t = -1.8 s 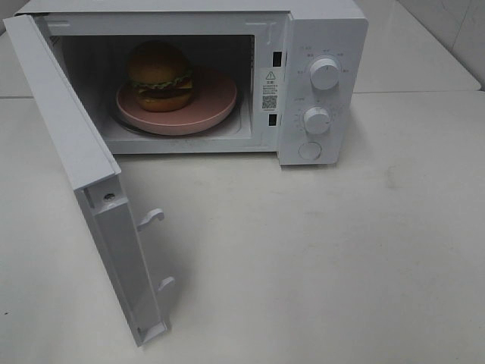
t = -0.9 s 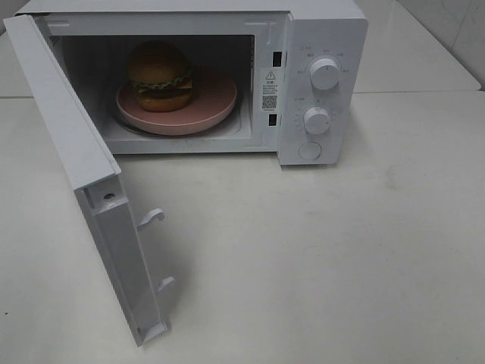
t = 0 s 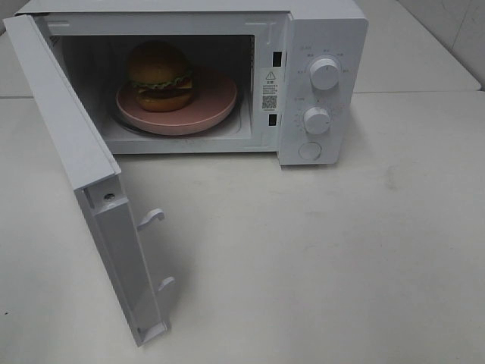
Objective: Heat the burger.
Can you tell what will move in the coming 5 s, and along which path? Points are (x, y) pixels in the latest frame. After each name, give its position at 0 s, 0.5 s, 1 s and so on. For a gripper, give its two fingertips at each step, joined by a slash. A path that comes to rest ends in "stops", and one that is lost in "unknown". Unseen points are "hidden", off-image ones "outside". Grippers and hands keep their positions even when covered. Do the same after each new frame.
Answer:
white microwave door: (89, 174) (89, 174) (89, 174) (89, 174) (94, 172) (105, 164) (127, 136) (151, 103) (155, 93) stops
left gripper: outside outside outside outside outside (60, 136)/(62, 140) (97, 118)/(100, 121) (144, 95)/(147, 98) (189, 79)/(193, 80) (214, 88)/(218, 89) (216, 91)/(220, 92)

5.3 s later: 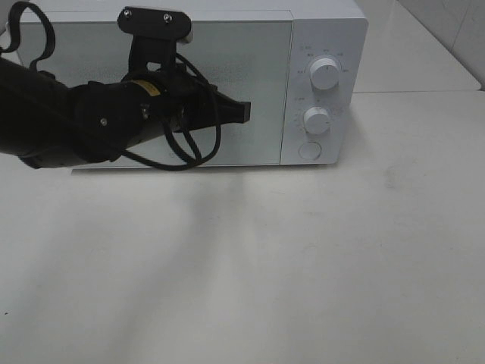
left gripper: (212, 93)/(216, 94) (245, 165)/(248, 168) (184, 216)/(183, 220) outside outside outside outside outside outside outside outside

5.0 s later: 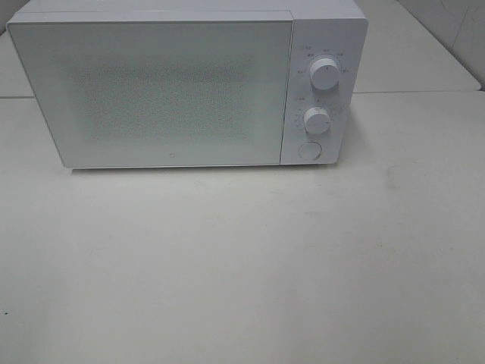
right gripper: outside outside outside outside (440, 77)/(453, 74) (424, 71)/(449, 68) (383, 90)/(434, 92) (354, 111)/(417, 116) (327, 120)/(399, 123) (301, 127)/(381, 126) (294, 120)/(370, 119)

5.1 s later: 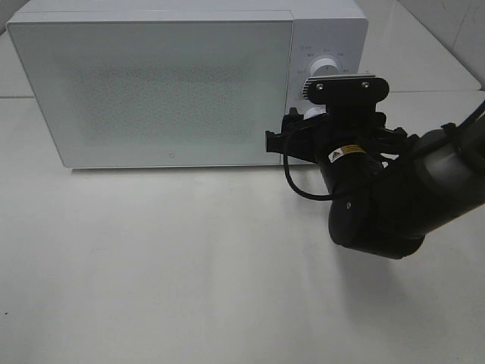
right gripper: (293, 118)/(368, 118) (291, 120)/(365, 120) (301, 120)/(339, 120) (303, 119)/(333, 121) (304, 118)/(332, 123) (306, 112)/(330, 129) (313, 108)/(324, 133) (322, 108)/(315, 134) (326, 110)/(311, 133) (326, 110)/(311, 134) (321, 111)/(314, 137)

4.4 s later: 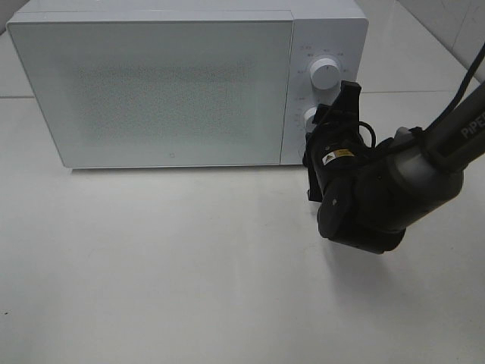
right gripper: (327, 110)/(311, 133) (322, 111)/(314, 137) (316, 111)/(316, 140) (303, 125)/(312, 144) (297, 156)/(308, 161) (307, 198)/(312, 195) (347, 242)/(350, 238) (405, 261)/(408, 256) outside outside outside

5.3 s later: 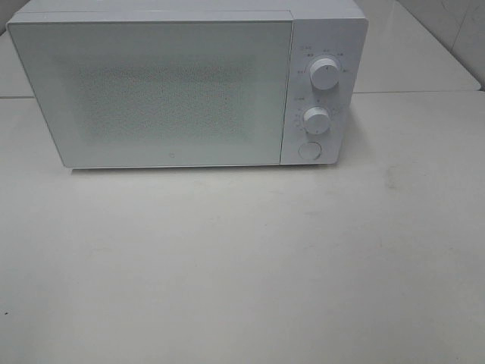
right gripper: outside outside (462, 96)/(465, 92) (432, 90)/(435, 87) (376, 106)/(381, 103) (336, 140)/(340, 139) (313, 160)/(318, 158) (308, 170)/(313, 171) (323, 182)/(326, 185) (332, 195)/(332, 200) (327, 198)/(326, 203)

